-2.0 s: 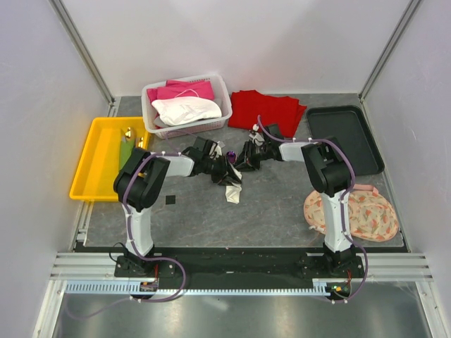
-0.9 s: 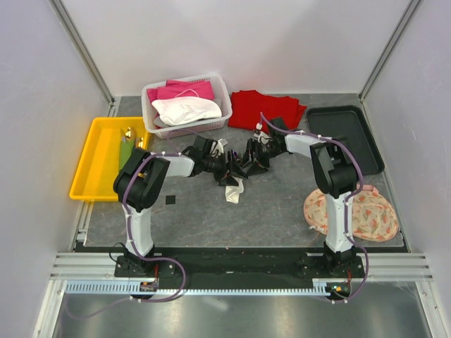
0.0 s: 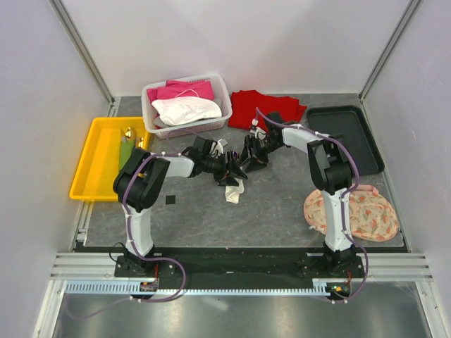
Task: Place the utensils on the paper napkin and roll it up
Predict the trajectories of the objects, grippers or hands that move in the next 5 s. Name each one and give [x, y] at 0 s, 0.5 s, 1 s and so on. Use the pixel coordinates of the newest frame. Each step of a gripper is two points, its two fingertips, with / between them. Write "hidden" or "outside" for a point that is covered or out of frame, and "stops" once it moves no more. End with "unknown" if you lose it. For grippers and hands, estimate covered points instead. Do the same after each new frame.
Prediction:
robot's left gripper: [238, 184]/[246, 178] [238, 184]/[246, 178] [239, 184]/[245, 180] [240, 180]/[244, 177] [236, 192]/[237, 192] [234, 197]/[234, 197] [234, 197]/[234, 197] [234, 197]/[234, 197] [234, 197]/[234, 197] [234, 196]/[234, 196] [231, 192]/[234, 190]
robot's right gripper: [237, 167]/[246, 171] [237, 176]/[244, 178] [243, 181]/[243, 181] [243, 181]/[243, 181] [243, 181]/[243, 181] [240, 179]/[243, 181] [236, 172]/[242, 174] [233, 171]/[242, 174] [237, 174]/[239, 174] stops

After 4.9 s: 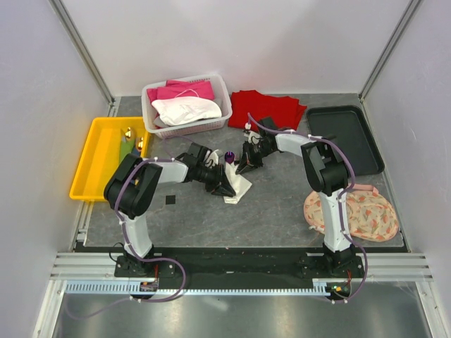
white paper napkin: [235, 184] [236, 184] [237, 184] [236, 183] [235, 183] [233, 182] [232, 180] [231, 176] [230, 172] [229, 168] [226, 166]
purple spoon: [230, 175] [230, 175] [230, 175] [231, 174] [232, 174] [232, 173] [232, 172] [231, 168] [230, 163] [228, 159] [226, 157]
metal fork: [235, 175] [235, 175] [235, 175] [235, 174] [235, 173] [232, 173] [231, 171] [230, 168] [228, 163] [226, 159] [223, 157]
robot's left gripper: [233, 195]/[235, 193] [219, 179]/[226, 174] [217, 176]/[224, 171] [218, 174]/[225, 169] [220, 176]/[226, 171] [221, 175]/[227, 170] [220, 173]/[226, 168] [222, 170]/[226, 165] [223, 167]/[225, 164] [223, 163]/[224, 159] [224, 164]/[224, 157]
robot's right gripper: [238, 174]/[238, 174] [238, 174]/[238, 174] [238, 173]/[238, 173] [239, 172]/[239, 172] [239, 172]/[239, 172] [237, 170]/[237, 170] [237, 170]/[237, 170] [235, 166]/[235, 166] [233, 162]/[233, 162] [231, 156]/[231, 156] [227, 154]/[227, 154]

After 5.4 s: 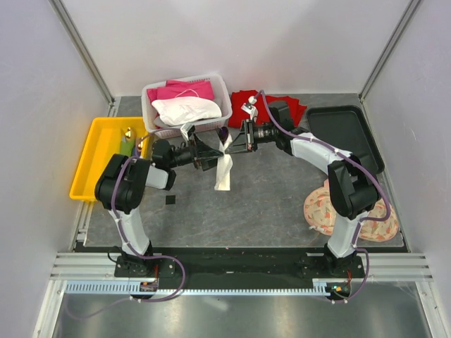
white paper napkin: [224, 164] [224, 157] [223, 152] [219, 152] [216, 149] [211, 139] [206, 127] [208, 130] stops
purple spoon: [223, 155] [221, 147] [219, 142] [217, 141] [215, 137] [207, 127] [201, 116] stops
metal fork: [221, 156] [219, 148] [216, 143] [214, 142] [212, 138] [205, 128] [199, 117] stops
robot's left gripper: [224, 160]/[223, 154] [224, 158]/[222, 153] [226, 152]/[224, 148] [225, 147]/[224, 146] [223, 145]/[223, 144] [214, 133]/[214, 132] [207, 120]/[208, 119] [207, 121]/[207, 121] [206, 123]/[206, 122] [208, 126]/[209, 126] [210, 122]/[211, 122]
robot's right gripper: [226, 152]/[226, 152] [223, 144]/[223, 144] [220, 141]/[220, 141] [220, 140]/[220, 140] [220, 136]/[222, 138] [229, 131]/[239, 133] [212, 143]/[223, 141] [215, 143]/[215, 143] [224, 137]/[233, 136] [208, 136]/[220, 129] [210, 140]/[221, 134]

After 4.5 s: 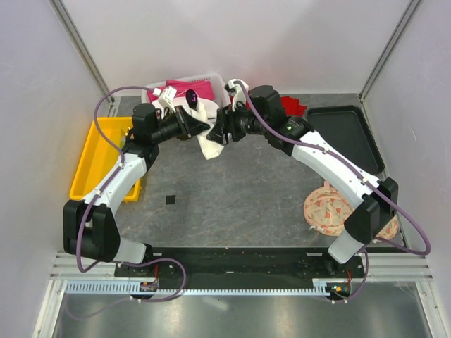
white paper napkin: [208, 133] [208, 131] [208, 132] [208, 131] [209, 131] [211, 126] [210, 127] [210, 129] [210, 131] [206, 133] [183, 137]
purple spoon: [202, 121] [202, 118] [203, 119] [204, 118] [205, 118] [206, 113] [206, 114] [206, 115] [206, 117] [203, 120] [181, 123]
metal fork: [201, 122] [201, 119] [202, 120] [202, 118] [202, 119] [204, 115] [204, 115] [204, 116] [204, 118] [201, 120] [180, 124]
robot's left gripper: [208, 126]/[209, 126] [210, 122]/[211, 122] [212, 124]/[213, 124] [213, 122]/[213, 122] [211, 124]/[214, 124] [210, 134]/[213, 132] [211, 130]/[212, 129] [212, 132]/[212, 129] [213, 130]/[213, 130] [213, 134]/[213, 134] [188, 139]/[188, 139]
robot's right gripper: [208, 136]/[220, 129] [210, 140]/[221, 134] [207, 144]/[214, 139] [207, 142]/[207, 142] [208, 141]/[208, 141] [210, 138]/[210, 138] [210, 140]/[210, 140] [209, 140]/[209, 140] [209, 140]/[209, 140] [206, 146]/[212, 141] [213, 142]/[223, 135]

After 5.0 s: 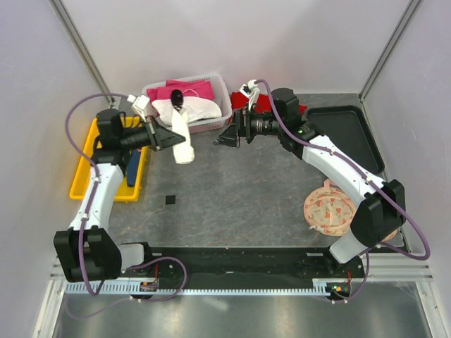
white paper napkin: [182, 137] [125, 142] [104, 148] [107, 152] [112, 153] [114, 154] [114, 155] [113, 156] stops
purple spoon: [180, 123] [124, 131] [104, 139] [108, 143] [113, 145] [115, 146] [114, 148] stops
metal fork: [180, 124] [124, 131] [104, 140] [108, 144] [114, 145] [115, 146] [115, 148] stops
robot's left gripper: [184, 138]/[184, 138] [124, 141]/[124, 141] [104, 153]/[104, 153] [108, 154]/[108, 154] [115, 156]/[115, 156] [117, 156]/[117, 156] [116, 157]/[117, 157] [112, 160]/[118, 157] [104, 157]/[118, 153] [98, 155]/[116, 151] [91, 146]/[111, 143]
robot's right gripper: [214, 142]/[224, 135] [215, 142]/[225, 135] [214, 145]/[224, 137] [212, 148]/[222, 141] [213, 153]/[223, 147] stops

